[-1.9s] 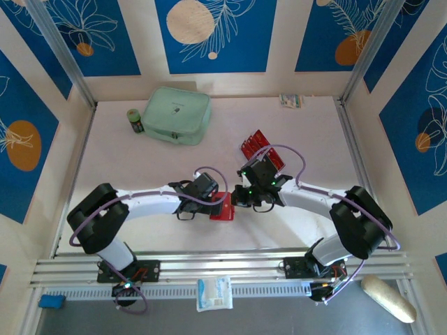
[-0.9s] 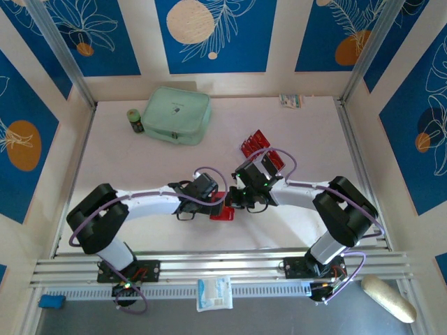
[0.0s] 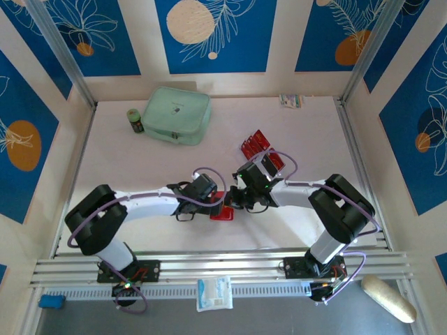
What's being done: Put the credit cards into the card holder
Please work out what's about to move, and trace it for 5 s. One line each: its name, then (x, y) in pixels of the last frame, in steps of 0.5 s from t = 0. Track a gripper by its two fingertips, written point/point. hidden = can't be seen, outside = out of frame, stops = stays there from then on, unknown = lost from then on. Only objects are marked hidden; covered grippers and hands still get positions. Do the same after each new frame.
robot's right gripper: (226, 204)/(226, 204) (225, 204)/(226, 204) (225, 203)/(226, 203) (226, 199)/(227, 199) (225, 200)/(226, 201) (225, 201)/(225, 201) (225, 201)/(225, 201) (223, 200)/(228, 201) (224, 194)/(230, 195) (227, 201)/(233, 202) (231, 201)/(232, 201)

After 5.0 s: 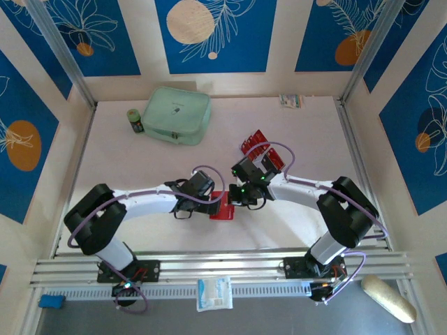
robot's right gripper: (231, 201)/(232, 201) (228, 202)/(228, 202) (227, 202)/(227, 202) (226, 203)/(226, 203) (226, 204)/(226, 204) (226, 206)/(226, 206) (224, 206)/(224, 206) (224, 204)/(224, 204) (224, 203)/(226, 204) (227, 201)/(230, 202) (250, 189)/(258, 192)

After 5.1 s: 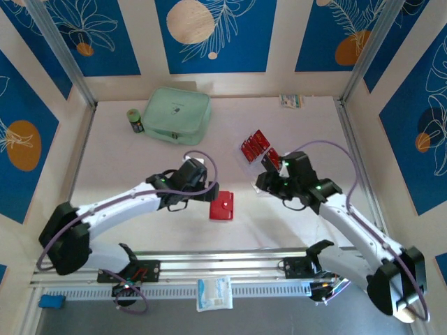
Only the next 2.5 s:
robot's left gripper: (188, 186)/(212, 189) (139, 163)/(166, 160) (115, 169)/(142, 165) (122, 165)/(147, 162) (133, 157)/(157, 158) (135, 160)/(159, 162)
robot's right gripper: (259, 182)/(268, 187) (304, 160)/(323, 177) (318, 161)/(337, 177) (304, 156)/(327, 165) (289, 157)/(312, 159) (287, 156)/(310, 157)

